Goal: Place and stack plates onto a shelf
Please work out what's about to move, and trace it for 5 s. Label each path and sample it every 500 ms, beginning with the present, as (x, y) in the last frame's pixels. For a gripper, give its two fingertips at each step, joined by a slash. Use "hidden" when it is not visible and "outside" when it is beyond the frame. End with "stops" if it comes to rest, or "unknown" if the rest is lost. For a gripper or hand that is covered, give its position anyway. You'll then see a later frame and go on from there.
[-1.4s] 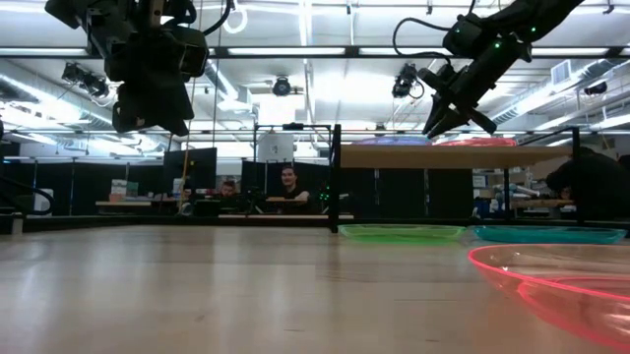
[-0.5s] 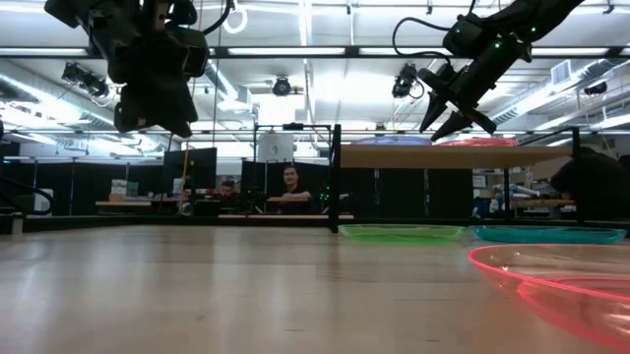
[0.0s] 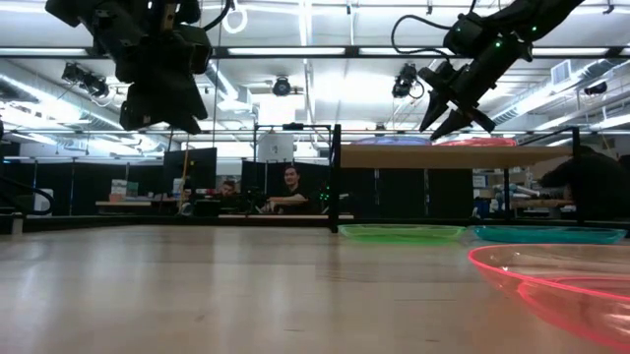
robot's left gripper: (198, 133)/(204, 118) (221, 126)/(228, 112) (265, 163)/(274, 150) (293, 194)/(303, 183) (307, 211)/(318, 201) (351, 225)/(363, 214) (355, 223)/(367, 213) (350, 219)/(361, 210) (334, 233)/(346, 225) (336, 236)/(349, 227) (340, 235)/(342, 234)
robot's right gripper: (419, 130)/(430, 138) (420, 82)/(428, 93) (415, 37)/(419, 53) (402, 22)/(404, 42) outside/(382, 18) outside/(379, 13) stops

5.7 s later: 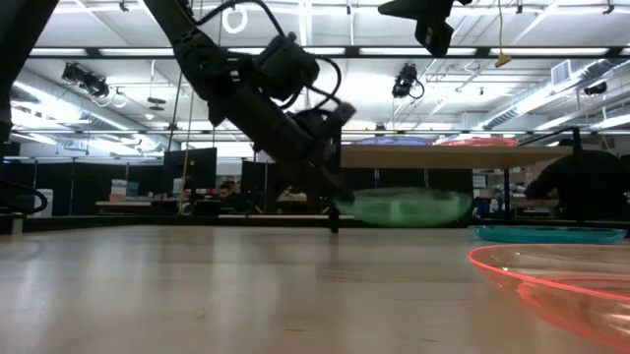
translucent green plate: (404, 207) (397, 149) (390, 91) (382, 67) (372, 66) (382, 94) (391, 118) (390, 120) (389, 124) (388, 132) (391, 139)
robot's left gripper: (351, 203)/(352, 202) (356, 146)/(356, 145) (347, 100)/(347, 99) (344, 57)/(345, 56) (340, 68)/(340, 68) (352, 108)/(352, 108) (357, 118)/(357, 118) (357, 119)/(357, 119) (357, 120)/(358, 118) (354, 121)/(358, 118) (351, 123)/(360, 116)
robot's right gripper: outside/(381, 10) outside outside stops

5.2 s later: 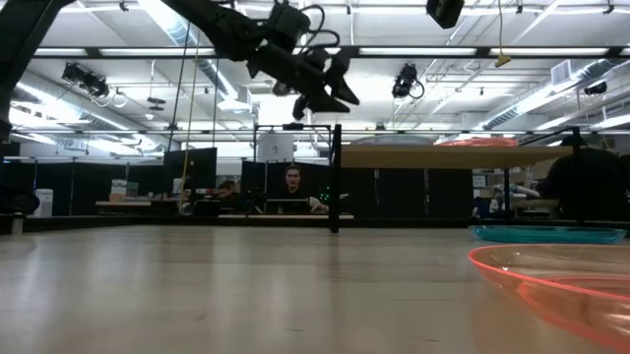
robot's left gripper: (350, 111)/(358, 103) (345, 78)/(353, 68) (364, 58)/(371, 46) (374, 41)/(381, 26) stops
robot's right gripper: outside outside (493, 35)/(493, 55) (543, 108)/(554, 114) (557, 124)/(568, 127) (554, 154)/(564, 157) (540, 165)/(549, 167) (546, 186)/(554, 187) (571, 223)/(578, 223) (566, 226)/(575, 226) (566, 240)/(575, 241)

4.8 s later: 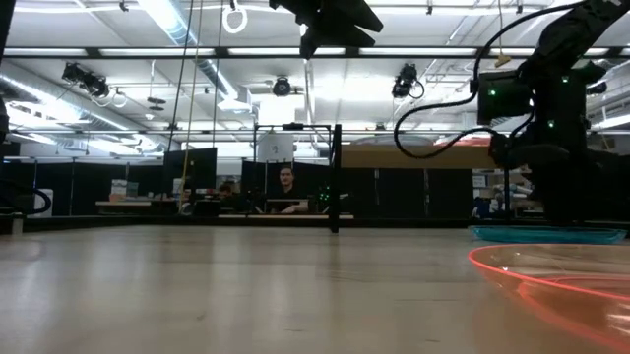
translucent teal plate: (548, 235) (548, 235) (548, 234) (544, 228) (524, 224) (496, 182) (473, 112) (462, 76) (466, 87) (465, 94) (457, 94)
robot's left gripper: (373, 43)/(380, 28) (373, 43)/(380, 28) (373, 43)/(380, 28) (373, 43)/(380, 28) (357, 39)/(363, 23) (299, 34)/(302, 21) (266, 105)/(268, 94) (259, 120)/(258, 107) (259, 109)/(256, 94) stops
robot's right gripper: (555, 227)/(564, 228) (560, 237)/(569, 238) (557, 237)/(562, 237) (559, 236)/(559, 236) (530, 214)/(530, 214) (508, 168)/(508, 168) (485, 104)/(485, 104) (478, 60)/(478, 60) (490, 78)/(490, 78) stops

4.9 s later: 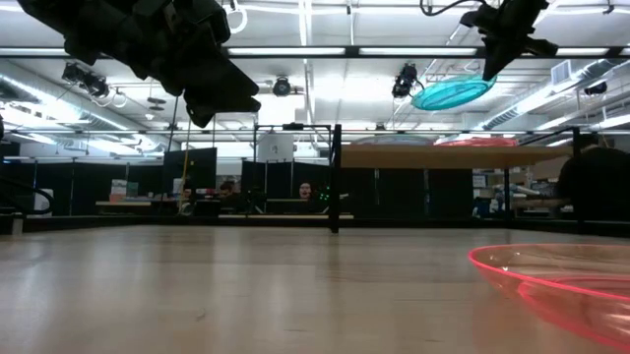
translucent teal plate: (453, 92) (472, 98) (481, 117) (474, 123) (474, 124) (474, 126) (474, 134) (475, 142) stops
robot's right gripper: (484, 81)/(484, 81) (507, 81)/(507, 82) (517, 99)/(517, 99) (509, 108)/(509, 108) (507, 108)/(509, 108) (506, 108)/(508, 108) (503, 108)/(511, 109) (498, 107)/(515, 109) (491, 100)/(507, 105) (481, 79)/(494, 88) (478, 39)/(484, 54)

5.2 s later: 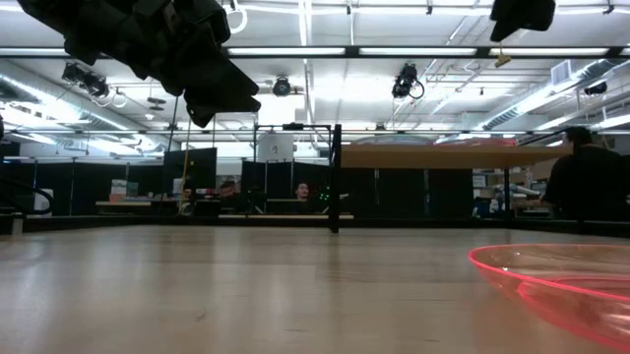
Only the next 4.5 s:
robot's right gripper: (495, 23)/(496, 42) (610, 29)/(583, 52) outside outside outside outside outside outside outside outside

